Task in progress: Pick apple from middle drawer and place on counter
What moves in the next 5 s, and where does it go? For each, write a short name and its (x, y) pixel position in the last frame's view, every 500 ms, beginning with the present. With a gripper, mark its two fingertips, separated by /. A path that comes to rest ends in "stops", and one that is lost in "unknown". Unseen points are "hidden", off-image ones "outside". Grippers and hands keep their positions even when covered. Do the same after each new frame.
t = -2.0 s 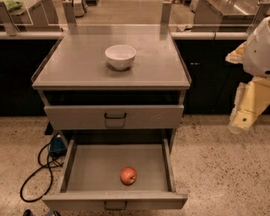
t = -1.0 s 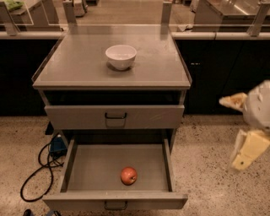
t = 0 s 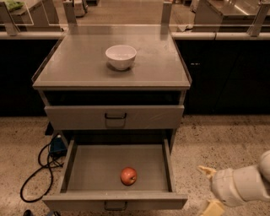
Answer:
robot gripper with yellow fingers: (198, 168)/(197, 214) (183, 168)/(178, 214) (173, 166)/(167, 211) (167, 163)/(160, 207) (161, 160)/(153, 202) (151, 155)/(143, 194) (141, 149)/(132, 187) (138, 151)/(132, 184) (136, 151)/(132, 183) (137, 150)/(130, 184) (138, 148)/(126, 188)

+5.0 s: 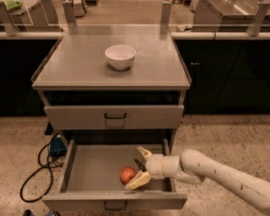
robot gripper with yellow fingers: (138, 148)/(126, 188) (134, 148)/(122, 188) (130, 148)/(118, 189) (126, 146)/(113, 188) (128, 145)/(114, 185) (136, 143)/(123, 179) (139, 143)/(126, 177) (135, 150)/(121, 186) (133, 152)/(119, 189) (131, 156)/(118, 190) (131, 157)/(118, 190)

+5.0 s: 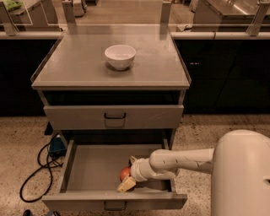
red apple: (129, 176) (128, 176) (127, 177) (128, 177) (128, 176) (129, 158) (128, 139) (129, 137) (131, 121) (130, 99) (125, 81)
robot gripper with yellow fingers: (131, 157)/(118, 190) (126, 162)/(118, 188) (123, 167)/(118, 184) (123, 167)/(118, 183) (124, 166)/(119, 181) (124, 146)/(119, 162) (123, 126)/(116, 142) (125, 124)/(118, 140) (126, 107)/(119, 123) (125, 83)/(117, 102) (119, 64)/(110, 85)

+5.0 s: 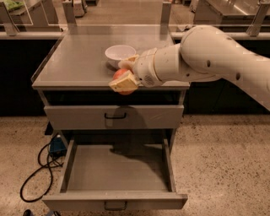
red apple: (125, 81) (134, 69) (144, 57) (152, 46) (157, 37) (161, 36) (163, 40) (169, 47) (174, 55) (172, 57) (169, 60)
robot gripper with yellow fingers: (119, 64)/(110, 85) (129, 53)/(120, 72) (138, 43)/(131, 59) (147, 32)/(140, 47) (154, 22)/(146, 35) (158, 23)/(150, 33) (161, 27)/(153, 38) (166, 34)/(158, 46) (170, 43)/(163, 54) (168, 45)/(161, 56) (164, 48)/(158, 59)

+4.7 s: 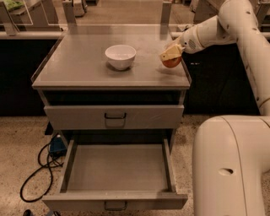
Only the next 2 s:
red apple: (171, 58) (168, 61) (165, 64) stops
robot gripper with yellow fingers: (167, 46)/(160, 57) (163, 49)/(157, 59) (160, 51)/(153, 62) stops

